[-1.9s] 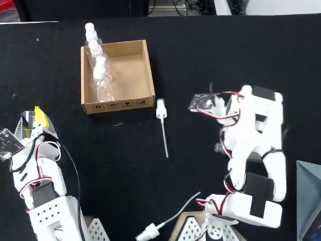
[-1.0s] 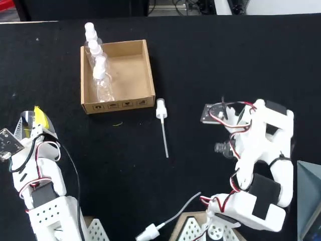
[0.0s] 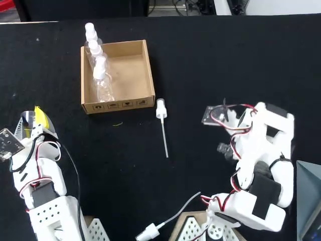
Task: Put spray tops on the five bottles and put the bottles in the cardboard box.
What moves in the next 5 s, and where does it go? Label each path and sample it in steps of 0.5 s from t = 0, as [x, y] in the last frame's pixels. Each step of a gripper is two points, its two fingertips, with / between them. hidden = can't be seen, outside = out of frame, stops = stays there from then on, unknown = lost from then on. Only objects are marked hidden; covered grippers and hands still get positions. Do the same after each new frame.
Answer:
clear plastic bottle: [245, 159] [238, 153] [224, 142] [209, 130] [202, 119] [203, 115] [207, 116] [214, 115] [218, 113] stops
left gripper: [36, 106]/[23, 114] [36, 106]/[23, 114] [36, 106]/[23, 114] [36, 106]/[23, 114] [36, 106]/[23, 114] [37, 106]/[24, 114] [41, 106]/[27, 114] [56, 110]/[41, 116] [80, 115]/[63, 120] [113, 120]/[92, 124] [134, 123]/[111, 125]
right gripper: [242, 169]/[251, 149] [235, 163]/[246, 144] [218, 150]/[234, 135] [201, 138]/[219, 125] [193, 125]/[213, 115] [193, 116]/[215, 111] [196, 114]/[218, 111] [204, 109]/[225, 111] [209, 105]/[230, 111] stops

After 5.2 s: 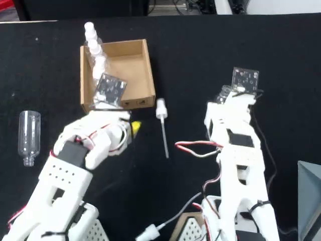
white spray top with tube: [162, 125] [162, 125] [162, 125] [162, 125] [162, 125] [162, 125] [160, 126] [157, 129] [153, 134] [149, 139] [148, 140]
left gripper: [139, 122]/[117, 124] [155, 124]/[133, 124] [160, 111]/[139, 112] [166, 101]/[147, 104] [169, 101]/[152, 103] [171, 104]/[155, 105] [170, 106]/[155, 106] [168, 109]/[154, 107] [168, 114]/[154, 110] [167, 119]/[153, 112] [165, 122]/[151, 116]

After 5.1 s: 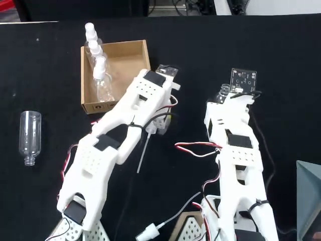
white spray top with tube: [148, 141] [145, 138] [144, 136] [143, 137] [142, 137] [141, 137] [140, 135] [142, 125] [143, 114] [134, 102] [131, 98]
left gripper: [165, 123]/[150, 116] [157, 123]/[148, 119] [156, 120]/[146, 116] [154, 121]/[145, 117] [153, 121]/[143, 118] [151, 120]/[141, 116] [151, 116]/[139, 114] [154, 106]/[140, 105] [154, 98]/[138, 97] [141, 85]/[126, 86] [136, 80]/[121, 83]
right gripper: [209, 103]/[230, 108] [209, 103]/[230, 108] [209, 103]/[230, 108] [209, 103]/[230, 108] [209, 103]/[230, 108] [209, 103]/[230, 108] [209, 103]/[230, 108] [209, 103]/[230, 108] [209, 102]/[231, 107] [211, 98]/[234, 102] [211, 97]/[234, 101]

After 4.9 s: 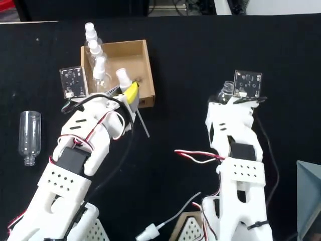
clear plastic bottle: [222, 106] [219, 106] [206, 109] [193, 117] [181, 126] [174, 131] stops
white spray top with tube: [132, 99] [125, 95] [118, 96] [114, 93] [109, 90] [107, 88] [111, 91] [119, 96] [125, 98] [132, 100] [139, 105]
left gripper: [137, 81]/[123, 83] [129, 77]/[114, 82] [121, 78]/[105, 83] [113, 75]/[99, 81] [104, 72]/[93, 80] [98, 71]/[89, 79] [102, 73]/[93, 81] [111, 77]/[101, 85] [119, 80]/[108, 88] [126, 82]/[114, 90] [135, 88]/[122, 95]
right gripper: [212, 97]/[234, 101] [208, 99]/[231, 101] [193, 102]/[216, 101] [178, 111]/[200, 105] [164, 119]/[185, 109] [155, 125]/[176, 111] stops

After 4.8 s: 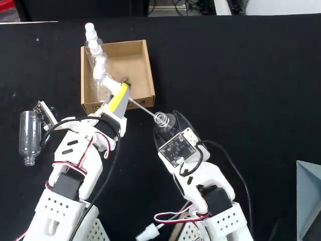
white spray top with tube: [133, 100] [148, 112] [150, 114] [151, 115] [151, 115] [151, 115] [151, 115] [167, 123] [168, 124] [167, 122] [168, 119]
left gripper: [127, 83]/[116, 91] [146, 95]/[132, 101] [149, 96]/[134, 101] [149, 97]/[134, 100] [150, 97]/[134, 100] [150, 97]/[134, 99] [150, 97]/[134, 98] [156, 103]/[137, 104] [157, 104]/[137, 106] [144, 96]/[125, 99] [137, 93]/[117, 96]

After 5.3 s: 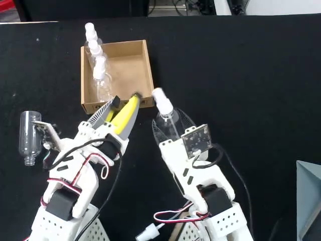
clear plastic bottle: [170, 128] [170, 128] [168, 129] [166, 132] [165, 136] [163, 140] [164, 137] [165, 134] [166, 131] [167, 128] [169, 128]
white spray top with tube: [169, 115] [169, 114] [165, 114] [165, 120] [165, 126] [165, 132] [167, 130] [169, 129] [171, 128] [171, 126] [173, 125]
left gripper: [138, 94]/[117, 97] [139, 95]/[118, 97] [141, 96]/[120, 96] [147, 101]/[126, 99] [154, 107]/[132, 103] [160, 112]/[138, 106] [159, 113]/[137, 107] [159, 113]/[136, 108] [151, 112]/[129, 109] [118, 105]/[98, 107] [102, 103]/[82, 107]
right gripper: [153, 119]/[177, 108] [153, 119]/[177, 108] [149, 120]/[173, 107] [149, 126]/[173, 112] [149, 132]/[173, 116] [148, 138]/[174, 120] [150, 134]/[175, 118] [152, 130]/[176, 115] [153, 127]/[176, 113] [154, 124]/[176, 112] [155, 123]/[178, 111]

